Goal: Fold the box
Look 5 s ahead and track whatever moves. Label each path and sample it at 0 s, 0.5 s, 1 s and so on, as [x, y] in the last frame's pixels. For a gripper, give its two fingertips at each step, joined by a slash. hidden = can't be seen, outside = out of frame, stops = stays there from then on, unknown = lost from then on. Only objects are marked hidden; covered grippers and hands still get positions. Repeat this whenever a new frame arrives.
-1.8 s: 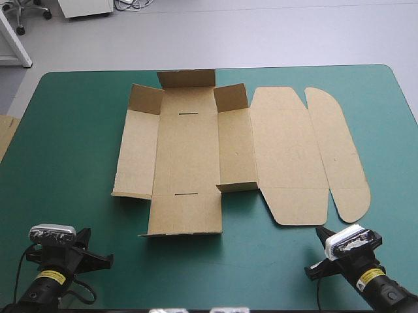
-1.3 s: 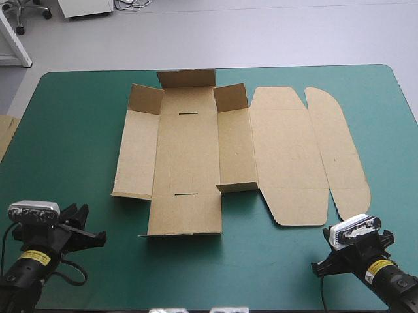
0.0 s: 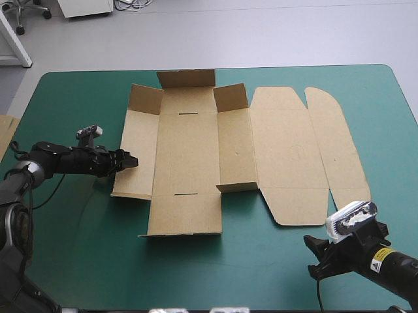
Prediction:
brown cardboard box: [236, 154] [239, 156] [242, 157] [241, 171] [251, 189] [234, 199] [244, 201] [254, 204] [257, 211] stops
left gripper: [138, 162]/[134, 166] [145, 160]/[142, 164] [152, 159]/[150, 163] [157, 148]/[153, 151] [177, 128]/[175, 129] [214, 124]/[213, 122] [227, 127]/[227, 125] [241, 131]/[241, 128] [244, 149]/[244, 146] stops
right gripper: [304, 238]/[308, 235] [304, 235]/[307, 233] [303, 233]/[307, 230] [318, 213]/[343, 201] [342, 201]/[373, 195] [354, 204]/[383, 198] [364, 200]/[395, 196] [374, 195]/[406, 194] [354, 157]/[376, 153] [356, 114]/[371, 106] [363, 106]/[370, 100]

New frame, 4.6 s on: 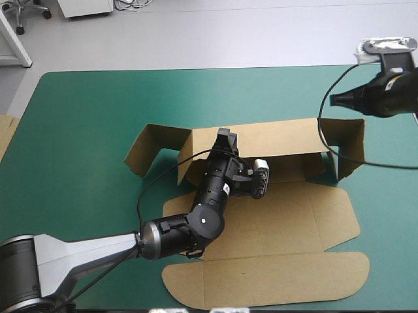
brown cardboard box: [257, 210] [256, 208] [256, 207] [254, 204] [255, 204] [255, 204] [255, 204] [254, 204] [253, 205] [251, 206] [242, 207]
left gripper: [243, 148]/[243, 145] [243, 146]/[243, 144] [245, 145]/[245, 143] [242, 133]/[242, 130] [242, 132]/[242, 130] [242, 132]/[242, 130] [242, 132]/[242, 130] [242, 132]/[242, 130] [242, 132]/[242, 130] [241, 132]/[241, 130] [237, 132]/[237, 129]
right gripper: [358, 106]/[371, 98] [364, 106]/[370, 101] [350, 108]/[355, 104] [346, 113]/[350, 110] [346, 119]/[350, 116] [349, 117]/[352, 113] [351, 105]/[354, 101] [346, 117]/[349, 113] [339, 136]/[341, 132] [327, 156]/[328, 152] [314, 162]/[315, 158]

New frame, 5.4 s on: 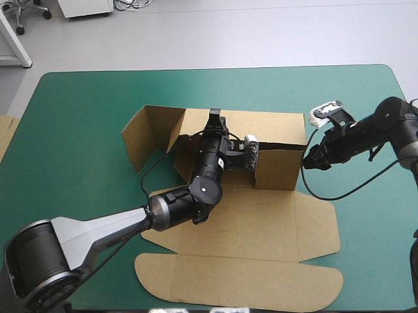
brown cardboard box: [234, 207] [222, 208] [218, 206] [217, 205] [217, 205] [217, 205] [216, 205] [224, 206] [234, 208] [235, 210] [235, 211]
left gripper: [234, 131]/[234, 128] [233, 131]/[233, 128] [232, 130]/[232, 128] [232, 130]/[232, 127] [232, 130]/[232, 127] [232, 130]/[232, 127] [231, 130]/[231, 127] [230, 132]/[230, 129] [229, 135]/[229, 131] [224, 159]/[222, 140] [203, 157]/[189, 137]
right gripper: [304, 166]/[304, 162] [298, 173]/[297, 169] [293, 188]/[292, 184] [291, 194]/[291, 190] [289, 192]/[288, 186] [281, 185]/[284, 178] [275, 178]/[287, 171] [280, 171]/[291, 166] [288, 163]/[295, 161] [285, 162]/[292, 159] [284, 162]/[291, 159]

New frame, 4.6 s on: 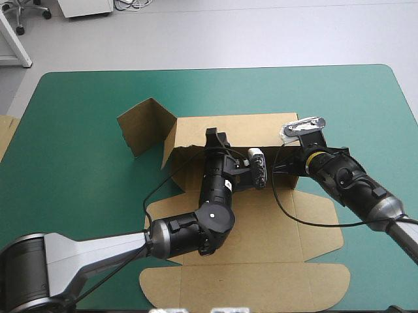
brown cardboard box: [235, 211] [234, 211] [234, 211] [240, 209] [251, 209] [241, 204] [231, 199] [230, 199] [229, 198] [230, 195] [230, 192]
left gripper: [223, 166]/[220, 143] [195, 154]/[178, 135] [131, 134]/[120, 127] [85, 135]/[83, 132] [90, 141]/[88, 138] stops
right gripper: [284, 162]/[291, 159] [284, 162]/[291, 159] [285, 162]/[292, 159] [291, 155]/[298, 153] [298, 143]/[305, 140] [291, 136]/[298, 134] [284, 131]/[291, 129] [281, 140]/[290, 136] [278, 148]/[289, 143] [277, 144]/[288, 140] [276, 139]/[287, 136]

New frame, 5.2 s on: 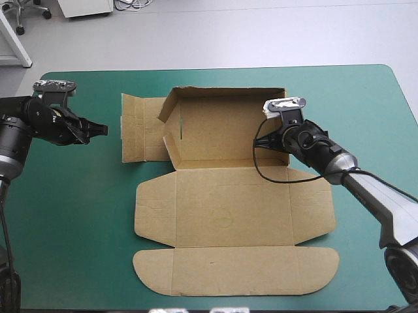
brown cardboard box: [231, 191] [243, 194] [234, 197] [234, 189] [234, 189] [234, 189] [232, 189] [229, 188] [236, 160] [240, 140] [238, 130]
left gripper: [90, 142]/[88, 139] [90, 142]/[88, 139] [91, 143]/[90, 140] [93, 143]/[91, 140] [94, 145]/[92, 142] [94, 145]/[92, 142] [94, 144]/[92, 141] [93, 141]/[91, 139] [87, 135]/[85, 132] [89, 123]/[87, 121] [118, 110]/[118, 113]
right gripper: [276, 138]/[286, 135] [285, 128]/[293, 125] [284, 141]/[292, 138] [280, 129]/[295, 127] [281, 115]/[287, 113] [275, 126]/[287, 125] [270, 130]/[284, 130] [271, 129]/[278, 127] [289, 104]/[296, 102] [303, 88]/[311, 87] [309, 80]/[316, 78]

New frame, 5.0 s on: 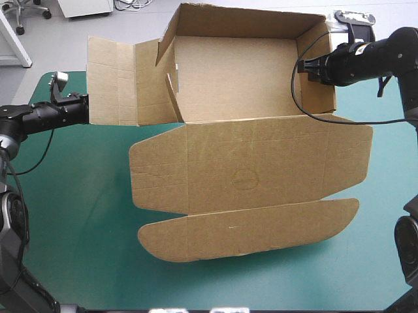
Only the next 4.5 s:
brown cardboard box: [238, 129] [246, 131] [253, 133] [258, 135] [260, 136] [259, 138] [255, 141] [251, 149] [241, 161] [228, 171]
left gripper: [120, 110]/[120, 112] [137, 92]/[137, 94] [153, 77]/[153, 80] [169, 63]/[169, 67] [177, 62]/[177, 66] [180, 63]/[180, 68] [183, 67]/[184, 72] [198, 79]/[198, 84] [189, 104]/[185, 106] [172, 120]/[164, 120]
right gripper: [309, 79]/[317, 78] [314, 80]/[321, 79] [316, 80]/[324, 79] [316, 80]/[324, 79] [316, 81]/[323, 80] [313, 85]/[321, 84] [309, 88]/[316, 86] [302, 95]/[310, 93] [288, 104]/[296, 102] [274, 113]/[282, 111]

